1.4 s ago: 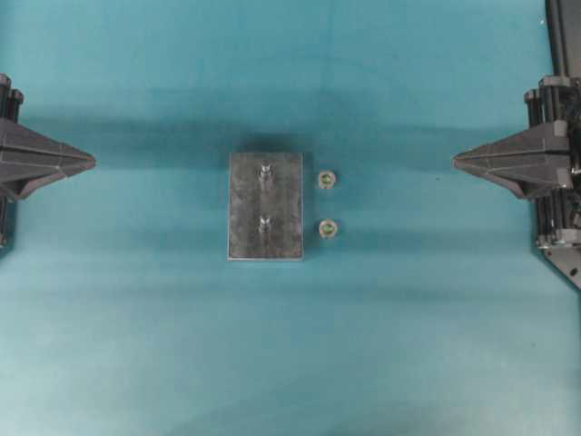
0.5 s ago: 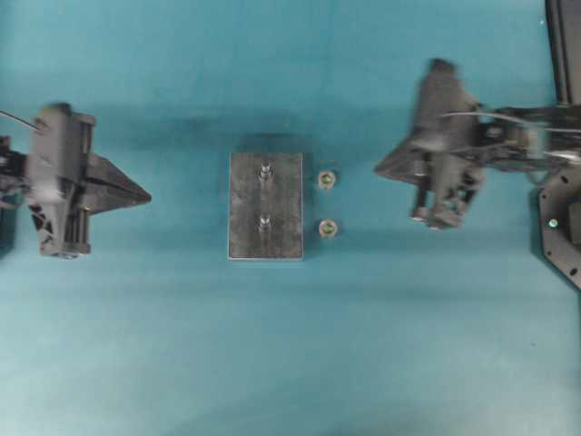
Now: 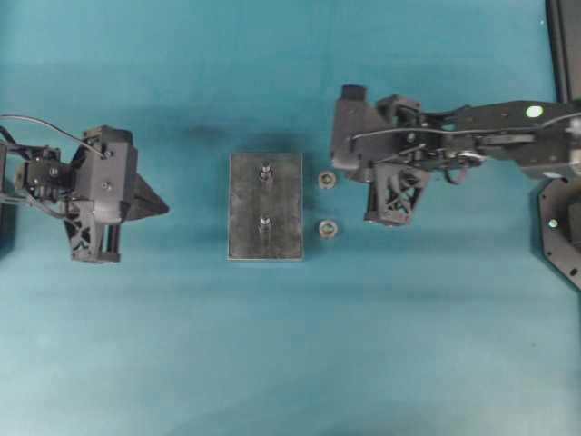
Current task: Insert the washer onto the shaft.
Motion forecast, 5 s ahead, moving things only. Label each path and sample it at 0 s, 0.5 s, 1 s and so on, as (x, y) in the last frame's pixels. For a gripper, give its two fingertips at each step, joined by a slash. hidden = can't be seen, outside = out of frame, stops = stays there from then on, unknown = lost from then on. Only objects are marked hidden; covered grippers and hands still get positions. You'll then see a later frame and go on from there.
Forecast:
silver metal washer: (327, 179) (327, 179) (327, 179) (327, 179) (327, 178) (324, 171) (298, 163) (275, 157) (269, 161) (265, 165) (266, 168)
robot's right gripper: (353, 178)/(353, 178) (327, 198)/(329, 154) (325, 203)/(327, 162) (325, 201)/(328, 161) (325, 196)/(327, 167) (327, 181)/(328, 162) (292, 171)/(293, 150) (273, 170)/(274, 149) (266, 172)/(267, 150) (266, 176)/(267, 155) (261, 180)/(262, 154)

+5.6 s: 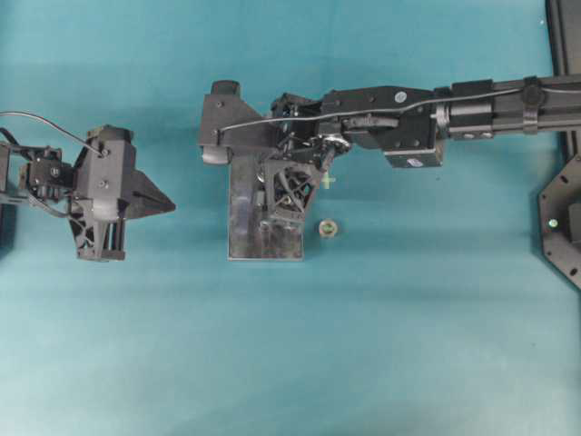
silver metal washer: (328, 228) (328, 228) (328, 228) (328, 228) (328, 228) (328, 228) (328, 228) (328, 228) (321, 227) (296, 222) (268, 217)
robot's right gripper: (256, 207)/(261, 164) (262, 186)/(268, 148) (265, 202)/(271, 164) (307, 213)/(313, 176) (328, 249)/(333, 212) (327, 255)/(331, 218) (327, 250)/(331, 214) (329, 245)/(331, 222) (324, 238)/(326, 219) (284, 230)/(285, 208) (272, 228)/(271, 207)

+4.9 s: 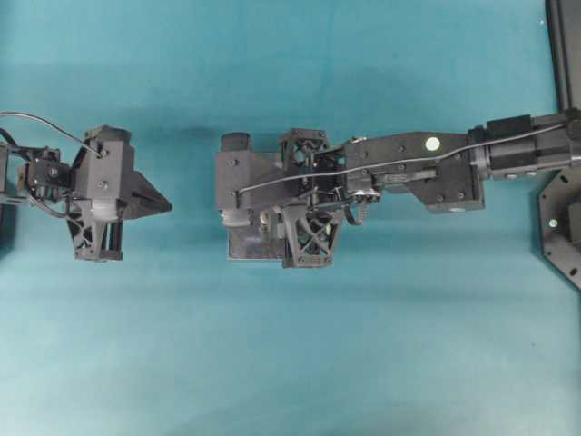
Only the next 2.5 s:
robot's right gripper: (273, 229)/(272, 207) (270, 230)/(269, 209) (269, 232)/(268, 211) (269, 240)/(268, 208) (268, 254)/(266, 215) (259, 236)/(258, 201)

